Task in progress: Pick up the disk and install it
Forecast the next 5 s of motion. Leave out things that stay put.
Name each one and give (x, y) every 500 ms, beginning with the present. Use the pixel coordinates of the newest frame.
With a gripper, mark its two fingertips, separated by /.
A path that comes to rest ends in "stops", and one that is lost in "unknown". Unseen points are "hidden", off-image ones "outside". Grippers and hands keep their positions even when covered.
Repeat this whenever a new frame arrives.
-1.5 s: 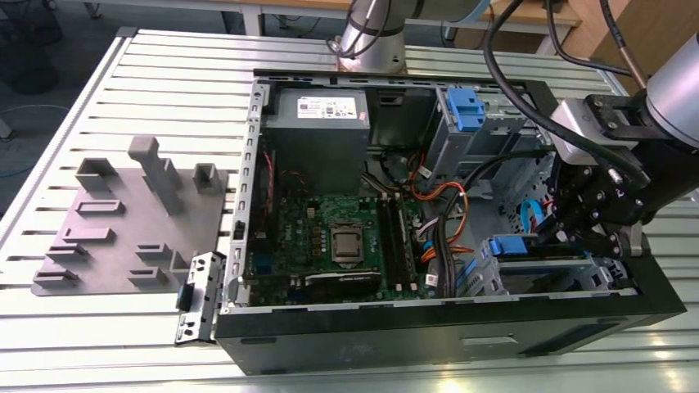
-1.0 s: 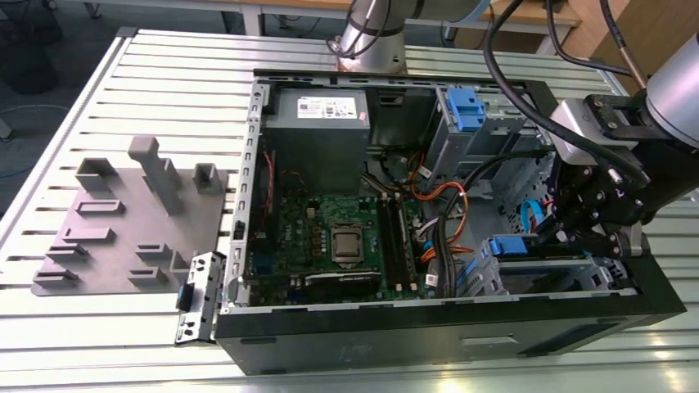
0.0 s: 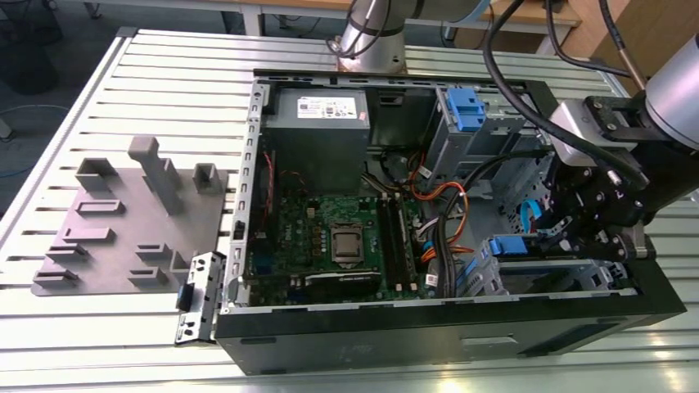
black robot gripper: (533, 224)/(543, 246) (536, 221)/(546, 245) (539, 217)/(549, 243) (542, 214)/(552, 242) (543, 214)/(553, 242) (545, 213)/(555, 241) (547, 213)/(556, 240) stops

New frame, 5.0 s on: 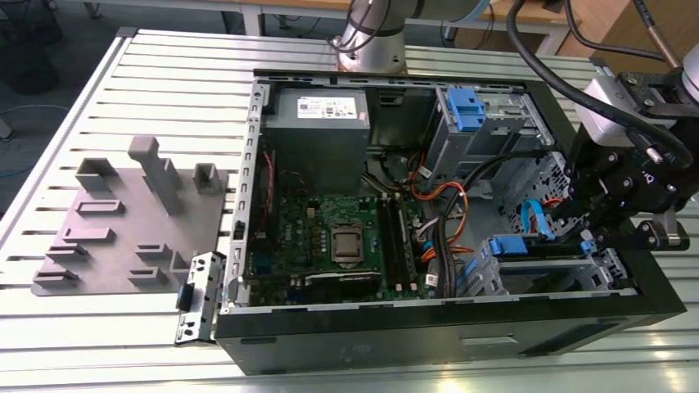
black robot gripper: (552, 213)/(561, 240) (552, 213)/(561, 240) (552, 212)/(561, 240) (552, 212)/(561, 239) (552, 209)/(563, 237) (553, 207)/(564, 234) (552, 203)/(563, 230) (548, 197)/(559, 223) (545, 197)/(556, 222) (549, 195)/(560, 221) (554, 194)/(565, 219)

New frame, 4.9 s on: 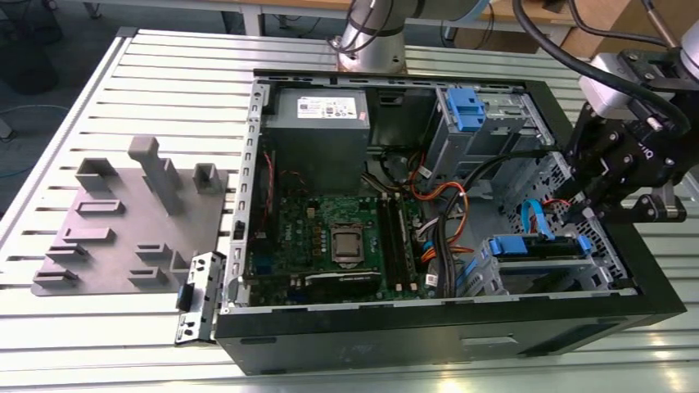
black robot gripper: (553, 194)/(564, 219) (559, 194)/(569, 219) (564, 194)/(574, 218) (565, 194)/(575, 218) (566, 195)/(575, 218) (567, 195)/(575, 217) (569, 201)/(573, 212) (569, 202)/(572, 211) (568, 202)/(571, 211) (564, 203)/(568, 212) (565, 209)/(568, 217)

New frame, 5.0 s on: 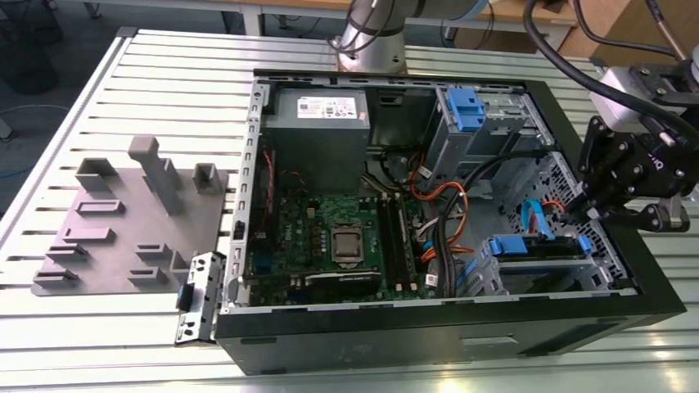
power cable with black connector: (553, 213) (556, 218) (557, 221) (557, 223) (556, 224) stops
black robot gripper: (565, 209)/(568, 217) (569, 215)/(572, 224) (570, 220)/(573, 229) (570, 224)/(573, 233) (568, 226)/(571, 235) (566, 229)/(569, 238) (565, 231)/(568, 239) (565, 231)/(568, 240) (562, 230)/(568, 244) stops

